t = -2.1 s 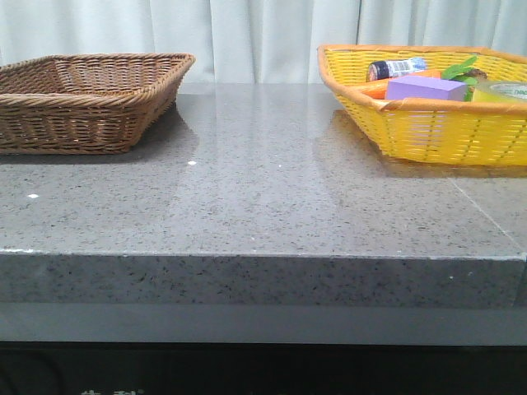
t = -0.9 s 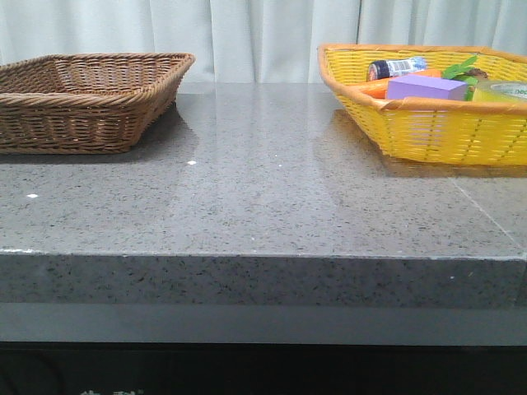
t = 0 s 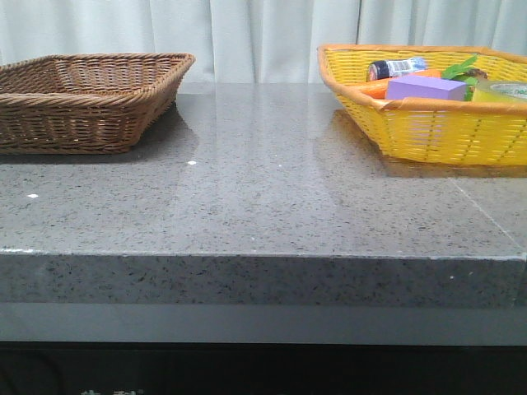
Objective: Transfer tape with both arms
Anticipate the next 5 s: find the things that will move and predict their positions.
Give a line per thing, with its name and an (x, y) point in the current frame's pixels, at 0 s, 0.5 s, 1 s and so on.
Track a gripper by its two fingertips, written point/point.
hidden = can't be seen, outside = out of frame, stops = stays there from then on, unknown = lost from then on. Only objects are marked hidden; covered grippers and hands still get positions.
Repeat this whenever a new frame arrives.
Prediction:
yellow tape roll: (515, 106) (515, 106) (515, 106) (515, 106) (515, 106) (515, 106) (515, 106) (515, 106) (516, 106) (515, 105) (506, 86)

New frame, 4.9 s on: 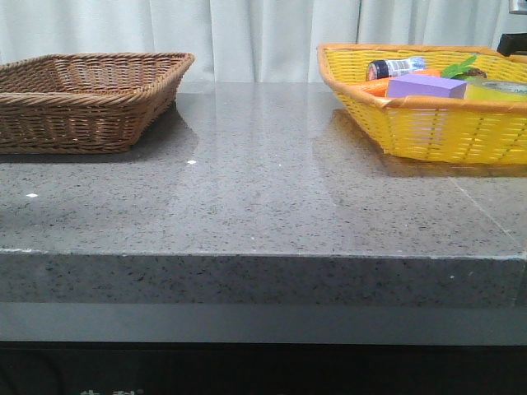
yellow tape roll: (508, 105) (501, 23) hidden hidden (263, 5) (261, 62) (260, 119) (259, 145) stops
robot's right gripper: outside outside outside outside outside (270, 97)/(285, 94) (263, 117)/(287, 111) (257, 70)/(288, 66) outside outside outside

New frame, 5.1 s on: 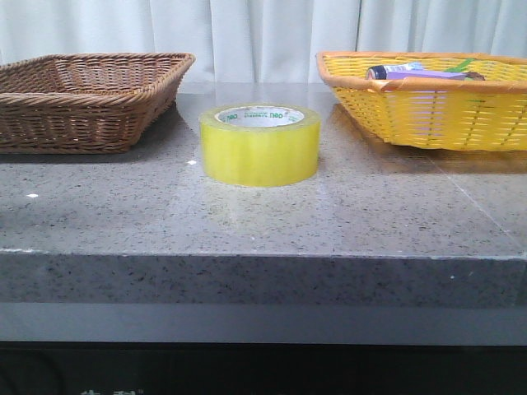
yellow tape roll: (259, 145) (259, 145) (259, 145) (259, 145) (259, 145) (252, 142) (243, 115) (224, 34) (139, 3) (45, 14) (58, 63)
robot's left gripper: outside outside outside (203, 43)/(215, 63) (240, 136)/(250, 159) (255, 156)/(261, 168) (253, 135)/(256, 143) (242, 39)/(250, 45) (154, 14)/(165, 19) (66, 14)/(79, 16) (82, 60)/(95, 61)

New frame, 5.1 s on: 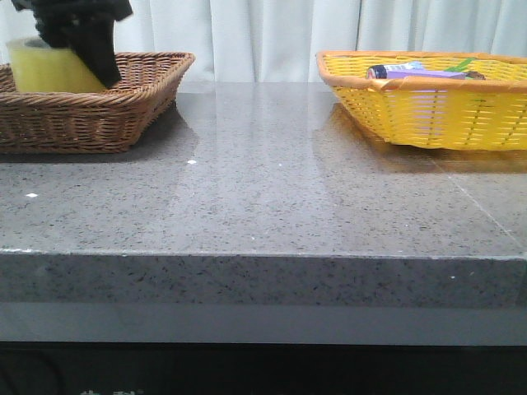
yellow tape roll: (60, 69) (66, 97) stops
robot's left gripper: (85, 71)/(97, 73) (86, 100)/(110, 104) (71, 30)/(101, 31) outside outside stops

